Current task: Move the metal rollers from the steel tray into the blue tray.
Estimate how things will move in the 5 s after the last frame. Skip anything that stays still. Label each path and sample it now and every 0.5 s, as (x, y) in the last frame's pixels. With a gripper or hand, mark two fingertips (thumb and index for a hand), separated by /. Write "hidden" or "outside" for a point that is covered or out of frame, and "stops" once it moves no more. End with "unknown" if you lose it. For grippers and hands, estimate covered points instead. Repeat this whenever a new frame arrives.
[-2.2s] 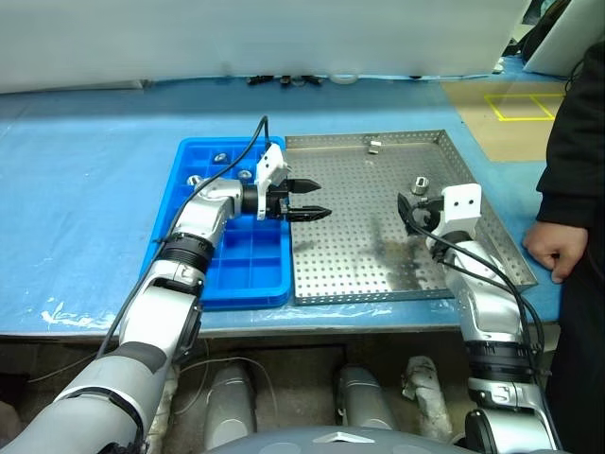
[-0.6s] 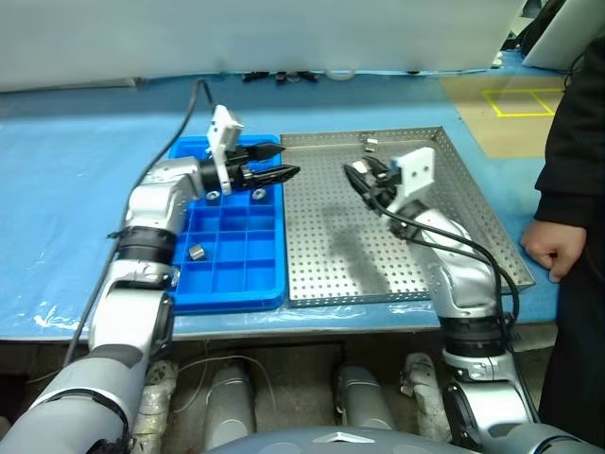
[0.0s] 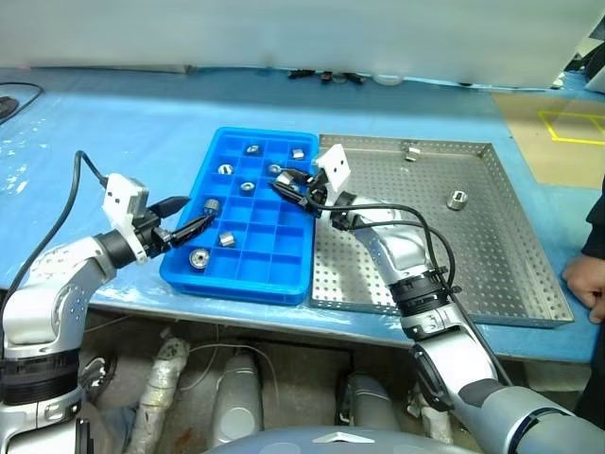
metal roller: (285, 179) (287, 205) (272, 196) (251, 199) (253, 210) hidden hidden hidden hidden hidden hidden
metal roller: (457, 200) (457, 200) (450, 197) (447, 197) (445, 197) hidden hidden hidden hidden hidden (417, 210)
metal roller: (412, 153) (412, 153) (406, 152) (402, 152) (401, 152) (385, 149) (370, 145) (372, 145) (370, 149) (359, 173) (348, 202)
left gripper: (216, 215)/(191, 199) (220, 216)/(196, 199) (223, 214)/(199, 196) (223, 218)/(202, 199) (240, 211)/(221, 191) (285, 203)/(269, 182) (313, 203)/(299, 180) (311, 208)/(297, 184) (309, 209)/(295, 185) (300, 206)/(286, 184) (288, 203)/(274, 182)
right gripper: (269, 184)/(283, 169) (272, 210)/(284, 196) (257, 201)/(270, 188) (236, 203)/(248, 189) (264, 178)/(280, 162) (354, 161)/(380, 156) (405, 167)/(434, 169) (404, 177)/(428, 176) (404, 182)/(426, 179) (403, 195)/(426, 192) (402, 211)/(424, 207)
human hand on the right: (595, 321)/(593, 304) (595, 321)/(593, 304) (587, 313)/(584, 297) (583, 312)/(579, 296) (581, 312)/(578, 296) (565, 297)/(562, 282) (549, 280)/(545, 266) (424, 176)/(411, 164) (375, 151)/(365, 140) (436, 171)/(423, 162) (515, 194)/(497, 188)

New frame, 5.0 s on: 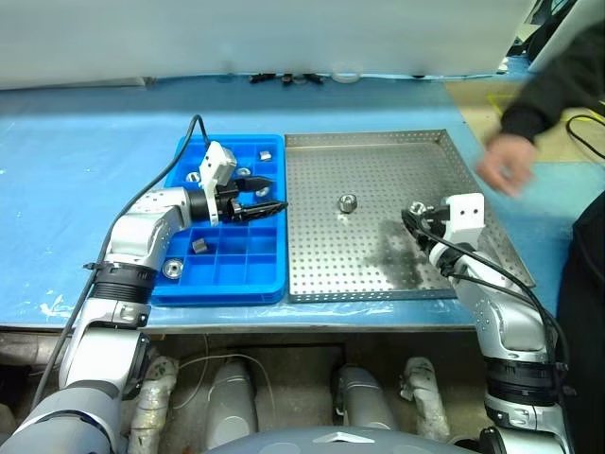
metal roller: hidden (250, 216) (260, 213) (266, 211) (268, 211) hidden hidden hidden (249, 214) (249, 214) (265, 212)
metal roller: (417, 210) (315, 192) (275, 224) (253, 245) (249, 260) (241, 264) (236, 266) (234, 267) (234, 267) (234, 267) (247, 261)
metal roller: (348, 202) hidden (370, 210) (376, 209) (377, 209) hidden (356, 200) (356, 202) (354, 205) (308, 202) (278, 222)
left gripper: (288, 203)/(274, 182) (239, 208)/(223, 185) (220, 230)/(199, 209) (212, 242)/(190, 221) (218, 236)/(194, 217) (275, 210)/(258, 189) (292, 204)/(278, 182) (295, 205)/(280, 183) (292, 207)/(277, 185) (260, 189)/(242, 171) (230, 223)/(209, 206)
right gripper: (402, 211)/(424, 207) (302, 197)/(320, 185) (265, 234)/(279, 217) (243, 255)/(258, 236) (237, 259)/(247, 238) (304, 205)/(321, 190) (326, 193)/(352, 183) (334, 200)/(356, 192) (338, 203)/(355, 197) (291, 208)/(309, 193) (261, 232)/(279, 213)
human hand on the right: (515, 194)/(497, 188) (574, 274)/(568, 262) (590, 289)/(584, 276) (597, 297)/(592, 284) (599, 299)/(594, 286) (584, 285)/(579, 273) (575, 277)/(570, 266) (572, 275)/(568, 263) (572, 274)/(567, 263) (574, 276)/(569, 265) (594, 296)/(590, 283)

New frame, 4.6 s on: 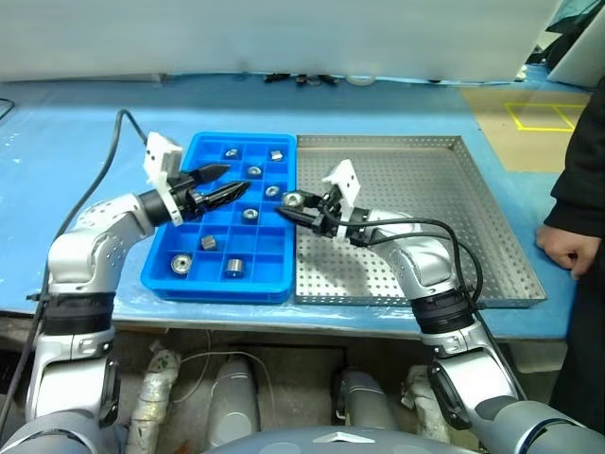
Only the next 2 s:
metal roller: (250, 215) (269, 211) (267, 211) (264, 212) (257, 213)
metal roller: (234, 267) (251, 260) (249, 261) (247, 262) (241, 264)
metal roller: (293, 201) (274, 227) (284, 236) (286, 242) (278, 244)
left gripper: (251, 183)/(231, 166) (225, 234)/(203, 216) (236, 225)/(215, 205) (254, 206)/(233, 188) (264, 196)/(240, 180)
right gripper: (275, 209)/(293, 191) (258, 237)/(275, 219) (265, 237)/(279, 216) (307, 212)/(327, 192) (344, 198)/(375, 181)
human hand on the right: (575, 277)/(570, 266) (599, 301)/(595, 288) (597, 298)/(593, 286) (594, 295)/(589, 282) (583, 286)/(579, 273)

